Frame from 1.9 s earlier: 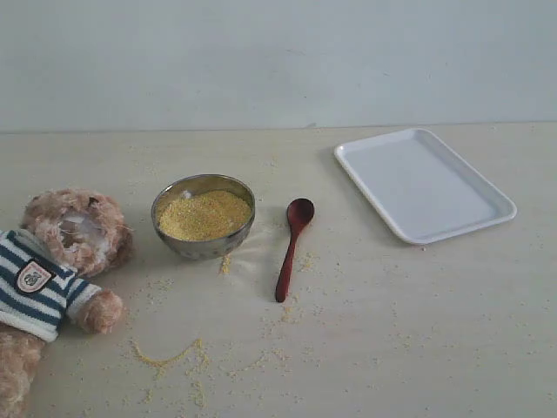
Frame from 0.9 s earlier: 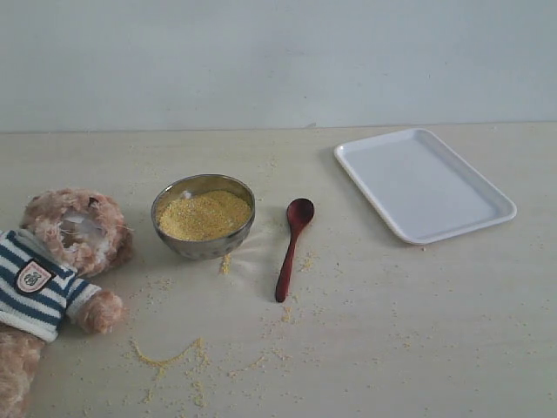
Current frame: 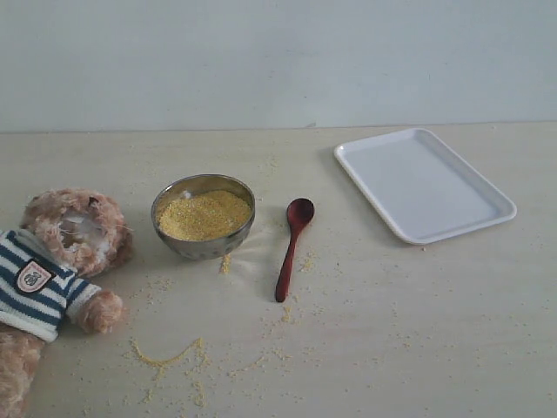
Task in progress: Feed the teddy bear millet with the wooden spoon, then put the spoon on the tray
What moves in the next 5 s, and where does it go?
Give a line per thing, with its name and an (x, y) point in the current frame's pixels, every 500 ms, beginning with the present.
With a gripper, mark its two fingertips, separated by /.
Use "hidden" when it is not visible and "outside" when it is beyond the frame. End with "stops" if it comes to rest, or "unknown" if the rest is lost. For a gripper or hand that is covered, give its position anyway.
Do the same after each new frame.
teddy bear in striped sweater: (42, 289) (42, 289) (38, 253) (47, 215) (66, 175) (80, 143) stops
dark red wooden spoon: (292, 245) (292, 245) (292, 245) (292, 245) (292, 245) (292, 245) (292, 245) (295, 243) (310, 228) (326, 212) (318, 233)
robot's left gripper: outside outside/(23, 266) outside/(61, 296) (77, 123)/(90, 100) (89, 130)/(99, 107) (95, 150)/(106, 128) (99, 146)/(108, 124) stops
robot's right gripper: outside outside outside outside outside outside (286, 243)/(288, 242) (266, 277)/(309, 251) (274, 276)/(307, 249) (325, 235)/(336, 233) (385, 247)/(390, 235)

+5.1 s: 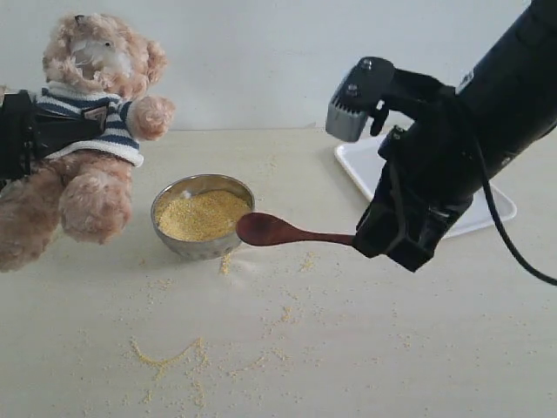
teddy bear in striped sweater: (80, 143) (47, 159) (49, 181) (70, 208) (92, 234) (104, 249) (103, 247) (103, 246) (100, 242) (91, 232) (78, 204)
dark red wooden spoon: (312, 236) (252, 101) (226, 198) (228, 163) (230, 127) (222, 108) (198, 112) (180, 111) (198, 139) (178, 131) (243, 180)
robot's left gripper: (99, 148)/(109, 127) (52, 168)/(63, 149) (50, 193)/(64, 173) (58, 193)/(70, 173) (93, 258)/(101, 231) (137, 258)/(145, 229) (138, 253)/(144, 223) (138, 252)/(144, 222) (138, 248)/(143, 218) (128, 235)/(133, 206) (104, 214)/(107, 184)
robot's right gripper: (356, 252)/(360, 240) (282, 114)/(286, 105) (250, 198)/(249, 187) (264, 196)/(269, 187) (267, 156)/(273, 148) (207, 115)/(213, 104) (216, 135)/(219, 122) (211, 115)/(210, 100) (233, 130)/(235, 115) (211, 121)/(209, 106) (262, 187)/(264, 176)

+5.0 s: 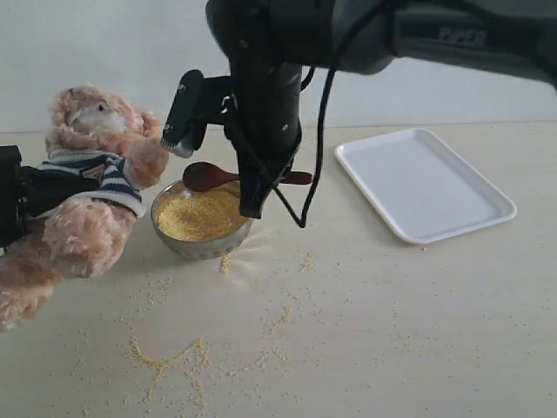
teddy bear in striped sweater: (78, 204) (75, 206) (76, 206) (79, 208) (89, 224) (102, 245) (101, 242) (98, 236) (85, 214) (69, 193) (67, 192)
dark red wooden spoon: (244, 178) (239, 220) (242, 202) (262, 186) (232, 159) (183, 130) (227, 95) (272, 63) (280, 71) (254, 161) (255, 151)
robot's left gripper: (105, 216)/(108, 186) (96, 218)/(103, 189) (96, 218)/(103, 189) (97, 216)/(104, 188) (126, 260)/(133, 230) (138, 256)/(144, 225) (137, 250)/(142, 219) (137, 247)/(142, 216) (116, 227)/(120, 196) (91, 210)/(93, 178) (92, 210)/(93, 177)
robot's right gripper: (273, 186)/(275, 174) (264, 228)/(264, 217) (268, 203)/(269, 192) (289, 199)/(292, 188) (248, 168)/(255, 160) (203, 139)/(206, 125) (208, 106)/(207, 90) (307, 77)/(317, 66) (306, 76)/(316, 66) (267, 162)/(267, 150) (271, 175)/(275, 163)

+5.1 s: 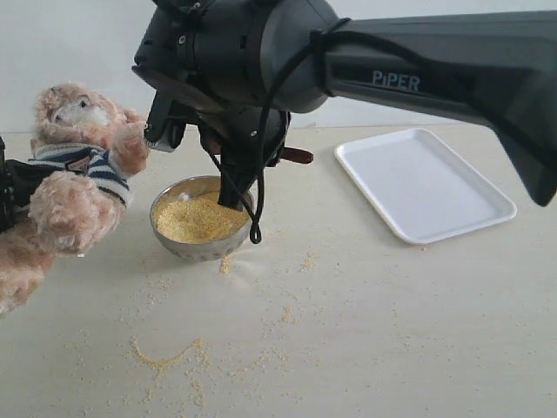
teddy bear in striped sweater: (67, 192) (67, 192) (67, 192) (68, 192) (70, 206) (86, 230) (113, 253) (116, 247) (116, 247) (116, 247) (104, 237)
dark red wooden spoon: (256, 148) (226, 174) (238, 231) (249, 212) (258, 201) (249, 174) (220, 136) (203, 124) (197, 128) (197, 112) (364, 65)
robot's left gripper: (92, 210)/(93, 177) (92, 210)/(93, 177) (92, 210)/(93, 177) (92, 210)/(93, 177) (92, 209)/(93, 178) (102, 249)/(105, 216) (156, 263)/(162, 230) (157, 252)/(163, 220) (157, 252)/(163, 220) (157, 252)/(163, 220) (154, 245)/(159, 214)
robot's right gripper: (273, 161)/(276, 149) (251, 177)/(250, 165) (259, 240)/(261, 229) (270, 213)/(273, 201) (276, 216)/(280, 206) (295, 167)/(301, 158) (224, 156)/(232, 146) (241, 134)/(243, 120) (233, 134)/(233, 119) (225, 113)/(224, 97) (363, 14)/(374, 3)

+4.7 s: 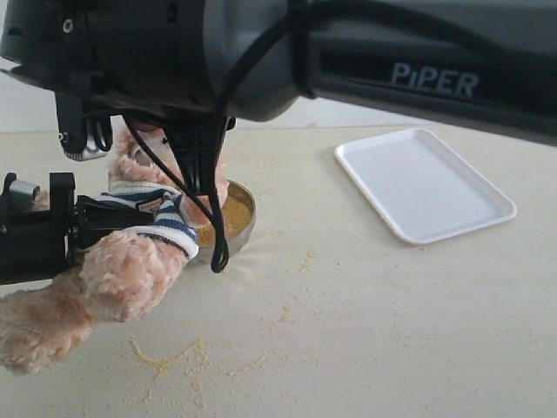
teddy bear in striped sweater: (116, 247) (98, 231) (93, 227) (93, 227) (93, 228) (93, 229) (87, 219) (79, 209) (77, 224) (76, 239) (74, 246)
dark red wooden spoon: (193, 106) (450, 44) (458, 106) (420, 164) (423, 174) stops
robot's left gripper: (157, 252)/(163, 220) (127, 238)/(131, 205) (127, 238)/(130, 205) (127, 238)/(130, 205) (127, 238)/(130, 205) (127, 238)/(130, 205) (127, 237)/(130, 206) (96, 217)/(104, 196) (61, 256)/(83, 236) (49, 252)/(83, 215) outside/(4, 167)
robot's right gripper: (224, 118)/(223, 102) outside (424, 172)/(434, 170) (423, 172)/(434, 170) (419, 141)/(450, 134) outside outside stops

